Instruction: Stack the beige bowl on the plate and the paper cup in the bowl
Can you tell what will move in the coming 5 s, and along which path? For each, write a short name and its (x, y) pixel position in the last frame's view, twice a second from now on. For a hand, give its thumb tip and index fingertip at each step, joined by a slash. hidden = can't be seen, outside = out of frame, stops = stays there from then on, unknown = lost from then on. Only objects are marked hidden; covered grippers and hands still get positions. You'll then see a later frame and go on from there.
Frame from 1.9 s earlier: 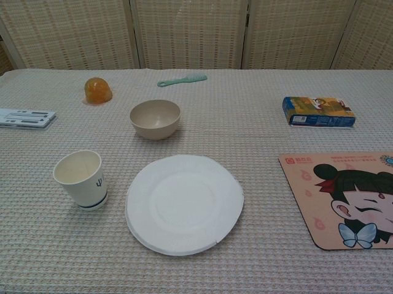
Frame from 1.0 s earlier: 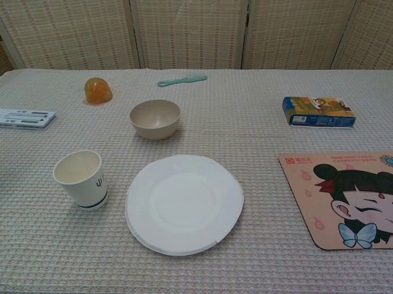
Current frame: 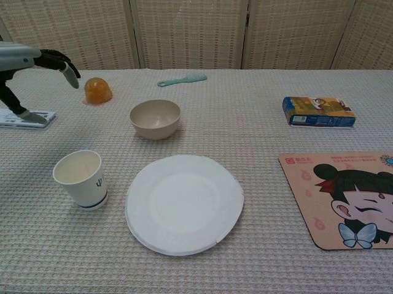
beige bowl: (155, 119) (155, 119) (155, 119) (155, 119) (156, 119) (157, 119) (155, 120) (154, 118) (152, 111) (147, 109) (144, 110)
silver robot hand: (46, 122)/(77, 87) (91, 132)/(116, 103) (115, 134)/(134, 110) (128, 137)/(142, 118) (138, 132)/(146, 120) (142, 133)/(146, 124) (142, 135)/(143, 127) (142, 135)/(141, 127) (141, 130)/(139, 122) (134, 131)/(132, 124) (129, 136)/(125, 128)

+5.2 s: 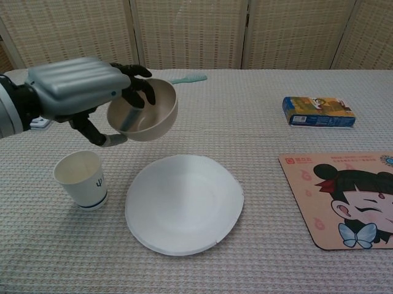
beige bowl: (142, 110) (162, 140) (167, 159) (167, 176) (165, 184) (174, 186) (181, 185) (186, 186) stops
silver robot hand: (127, 138)/(122, 130) (144, 171)/(140, 163) (148, 189)/(144, 182) (148, 206)/(145, 198) (147, 214)/(143, 206) (156, 216)/(153, 208) (159, 214)/(162, 204) (151, 211)/(166, 191) (116, 182)/(142, 153) (76, 174)/(118, 123) (71, 171)/(109, 130)

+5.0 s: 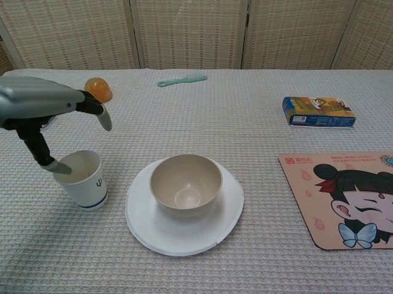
white paper cup: (82, 179) (82, 179) (82, 180) (83, 181) (91, 170) (105, 141) (128, 149) (150, 143) (164, 151) (174, 167) (182, 174)
silver robot hand: (71, 171)/(109, 130) (55, 180)/(93, 140) (58, 189)/(94, 151) (66, 194)/(98, 158) (76, 182)/(104, 147) (90, 153)/(118, 116) (114, 159)/(141, 121) (136, 152)/(162, 115) (150, 159)/(174, 123) (161, 175)/(185, 139) (169, 181)/(192, 148)

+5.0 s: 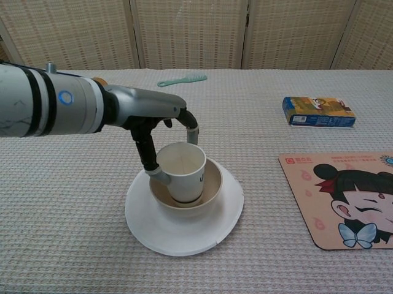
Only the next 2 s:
silver robot hand: (169, 181)/(192, 148) (170, 184)/(192, 151) (168, 189)/(196, 151) (157, 177)/(196, 128) (139, 152)/(181, 98)

